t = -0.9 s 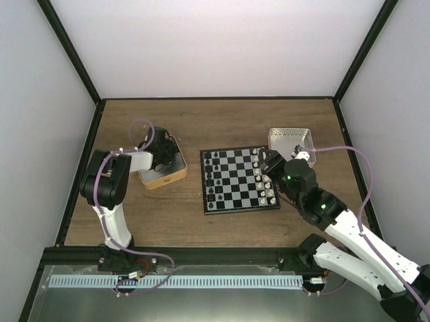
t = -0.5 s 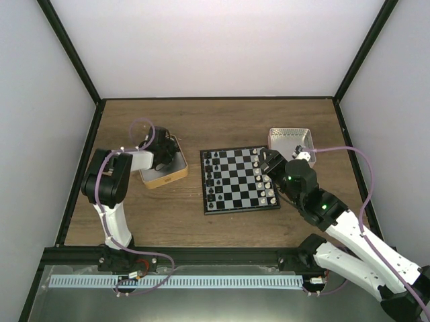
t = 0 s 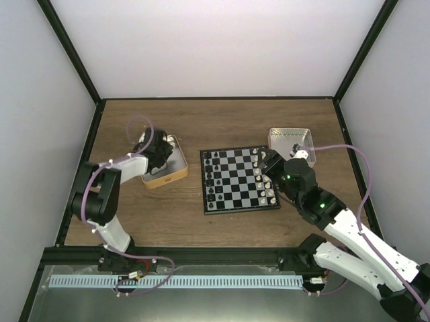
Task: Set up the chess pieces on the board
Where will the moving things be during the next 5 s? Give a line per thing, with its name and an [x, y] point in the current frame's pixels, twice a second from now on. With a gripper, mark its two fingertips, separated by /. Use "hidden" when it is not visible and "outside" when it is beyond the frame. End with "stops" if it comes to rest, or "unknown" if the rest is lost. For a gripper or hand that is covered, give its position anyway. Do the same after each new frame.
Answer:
black chess pawn: hidden hidden hidden [220, 166] [220, 165] [216, 171] [216, 172] [215, 174] hidden hidden hidden
robot's left gripper: [167, 150]/[167, 149] [187, 151]/[188, 151] [217, 164]/[217, 163] [219, 166]/[220, 165] [217, 166]/[222, 164] [213, 172]/[218, 171] [214, 174]/[216, 174] [213, 174]/[213, 174] [217, 189]/[218, 189] [220, 197]/[220, 197] [222, 199]/[222, 200]
robot's right gripper: [260, 149]/[271, 159] [220, 162]/[231, 161] [214, 170]/[223, 169] [216, 171]/[220, 170] [215, 173]/[217, 172] [214, 177]/[216, 176] [214, 177]/[216, 175] [213, 178]/[222, 171] [241, 168]/[258, 170] [258, 160]/[274, 168] [258, 160]/[274, 168]

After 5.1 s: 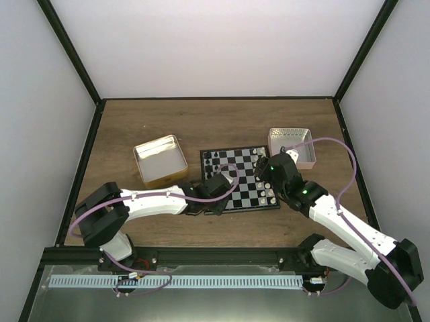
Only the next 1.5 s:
robot's left gripper: [222, 200]/[222, 200] [220, 201]/[222, 203] [217, 198]/[225, 203] [192, 163]/[215, 175]
robot's right gripper: [258, 160]/[274, 168] [258, 161]/[273, 170] [258, 160]/[274, 169] [277, 147]/[300, 155]

